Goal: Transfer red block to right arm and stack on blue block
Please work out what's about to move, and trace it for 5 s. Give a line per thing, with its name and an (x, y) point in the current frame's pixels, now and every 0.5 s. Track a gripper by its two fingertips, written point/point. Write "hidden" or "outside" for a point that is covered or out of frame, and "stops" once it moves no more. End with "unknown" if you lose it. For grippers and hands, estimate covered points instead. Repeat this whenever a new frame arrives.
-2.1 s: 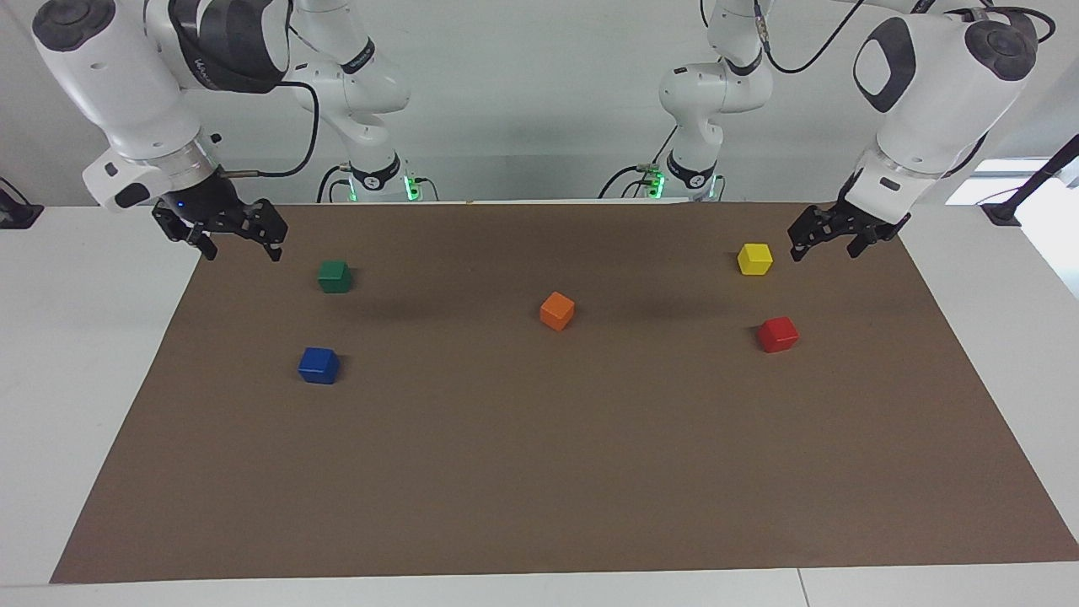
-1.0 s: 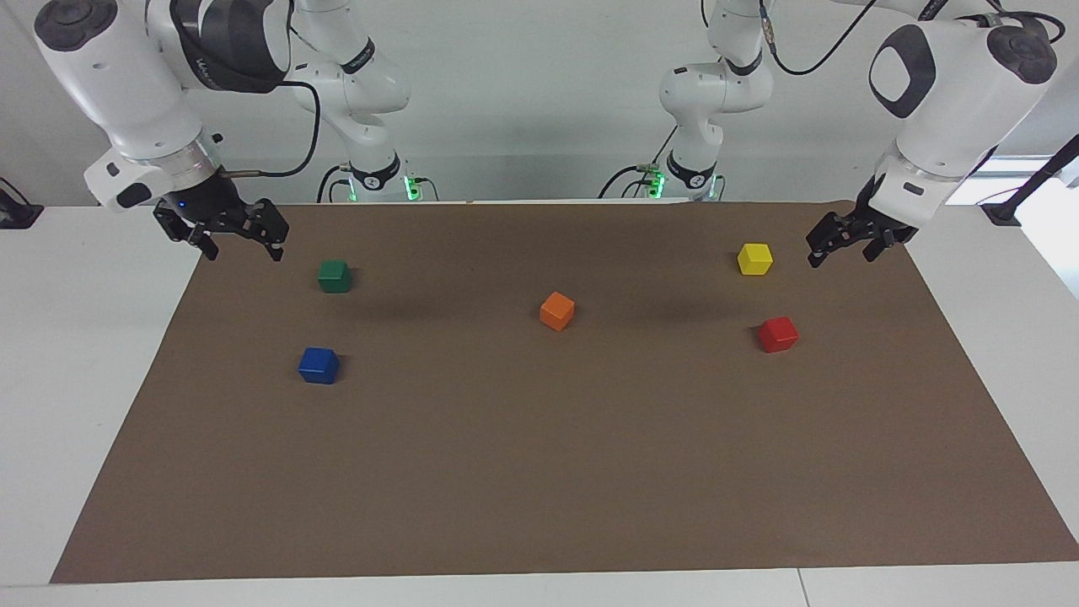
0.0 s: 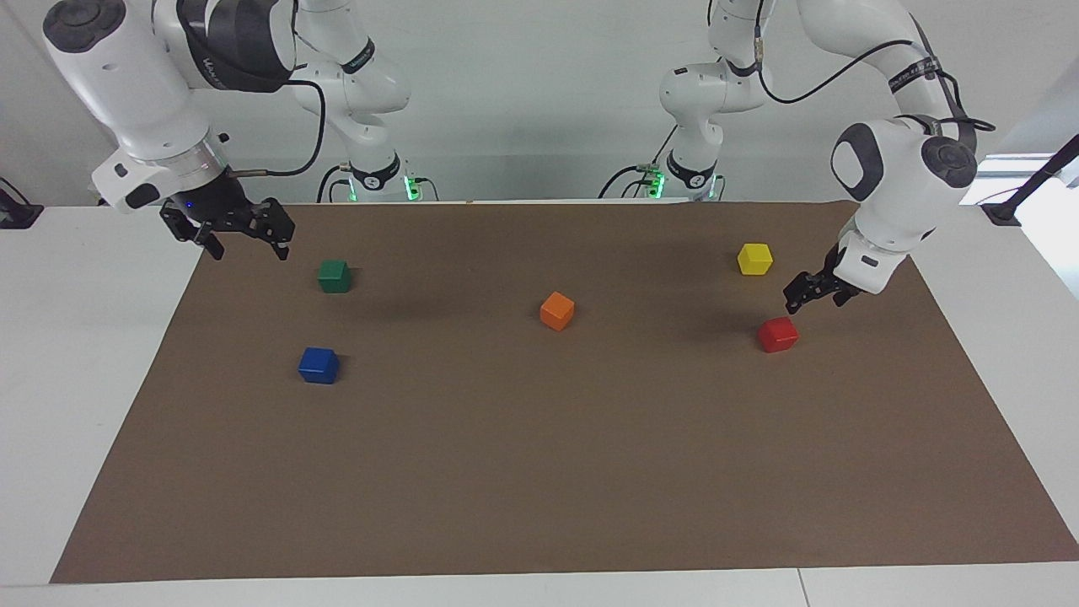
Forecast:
red block: (777, 334) (777, 334) (777, 334) (776, 335) (770, 320) (728, 286) (686, 252) (642, 244) (595, 238) (570, 230) (559, 233)
robot's left gripper: (789, 316)/(832, 308) (777, 334)/(815, 322) (759, 340)/(797, 329) (752, 343)/(784, 336) (765, 331)/(784, 320) (716, 300)/(719, 279) (676, 264)/(673, 242) (602, 258)/(596, 234) (594, 257)/(587, 229) (564, 248)/(557, 220) (552, 251)/(543, 224)
robot's right gripper: (226, 255)/(286, 254) (279, 261)/(331, 248) (334, 264)/(371, 240) (374, 264)/(387, 231) (405, 267)/(396, 229) (457, 274)/(431, 237) (487, 267)/(459, 235) (536, 255)/(508, 227) (547, 262)/(522, 233) (554, 272)/(531, 240) (559, 280)/(537, 244)

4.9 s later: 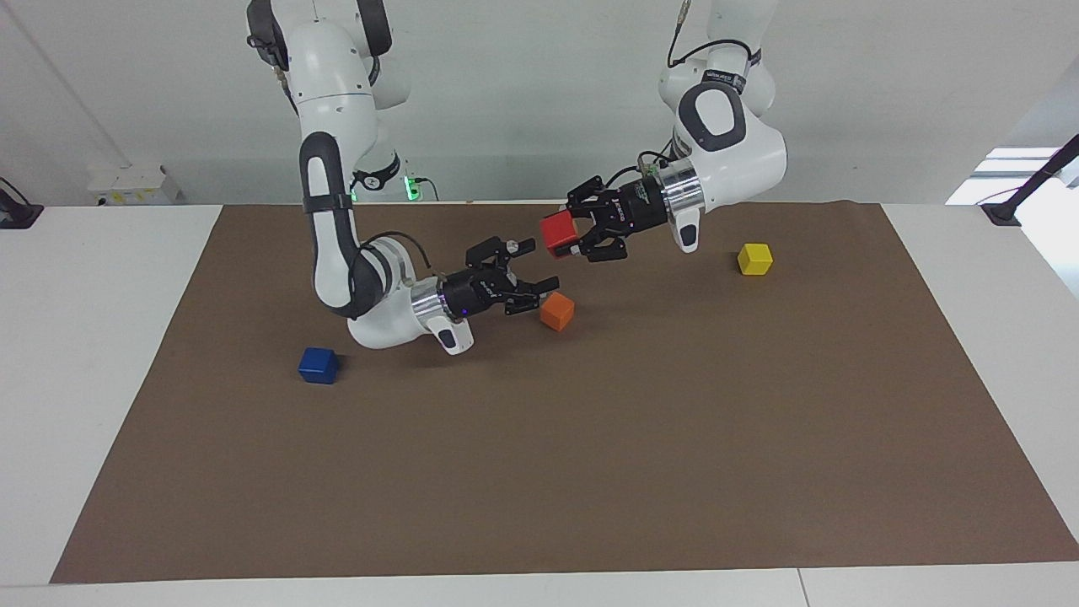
red block: (560, 233) (555, 234) (556, 236) (556, 236) (558, 237) (562, 248) (564, 254) stops
robot's left gripper: (554, 251)/(546, 224) (551, 251)/(543, 225) (551, 253)/(544, 228) (551, 253)/(544, 229) (552, 254)/(545, 229) (557, 267)/(548, 242) (560, 273)/(550, 248) (554, 272)/(543, 247) (554, 273)/(544, 248) (553, 273)/(543, 248) (560, 276)/(545, 238)
robot's right gripper: (558, 280)/(536, 244) (562, 286)/(541, 248) (568, 284)/(548, 247) (567, 275)/(547, 244) (570, 270)/(550, 241) (570, 268)/(550, 239) (570, 268)/(550, 239) (570, 268)/(550, 239) (571, 260)/(559, 243) stops

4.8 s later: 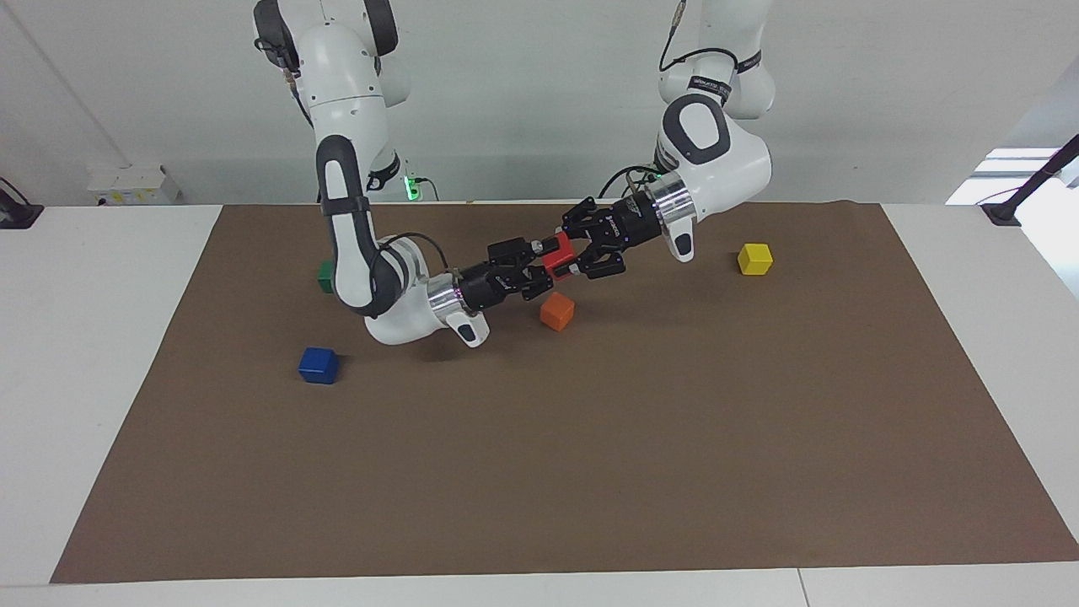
red block: (556, 255) (560, 260) (563, 265) (532, 271) (455, 289) (360, 305) (310, 304) (314, 321) (301, 340) (303, 351) (307, 352)
robot's left gripper: (554, 273)/(543, 247) (575, 275)/(557, 232) (628, 268)/(613, 225) (698, 265)/(691, 227) (735, 275)/(745, 247) (757, 271)/(795, 261) (766, 271)/(814, 272) (795, 255)/(849, 255) (782, 260)/(836, 260) stops
robot's right gripper: (571, 261)/(559, 244) (572, 265)/(561, 247) (573, 269)/(565, 250) (543, 281)/(545, 262) (459, 295)/(473, 278) (343, 310)/(372, 302) (299, 299)/(332, 299) (300, 321)/(330, 323) (290, 340)/(320, 343) (292, 351)/(322, 354) (298, 352)/(326, 355)

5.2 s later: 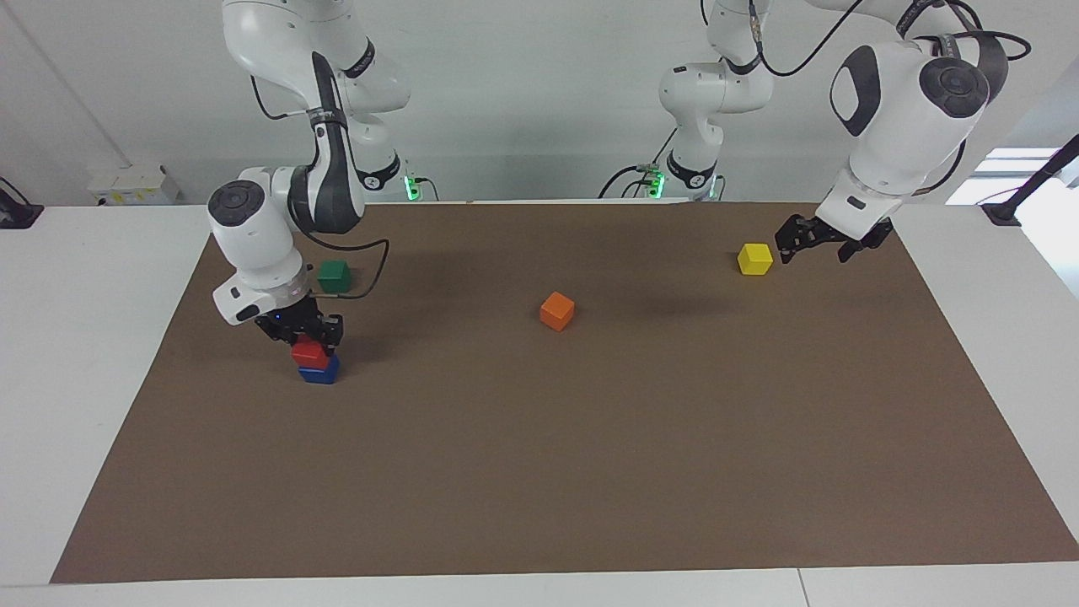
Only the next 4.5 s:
robot's right gripper: (301, 350)/(329, 353) (293, 353)/(321, 355) (294, 352)/(322, 355) (295, 352)/(323, 355) (296, 353)/(324, 355) (294, 352)/(324, 355) (284, 347)/(331, 351) (269, 324)/(321, 328) (249, 242)/(307, 246) (243, 226)/(302, 228)

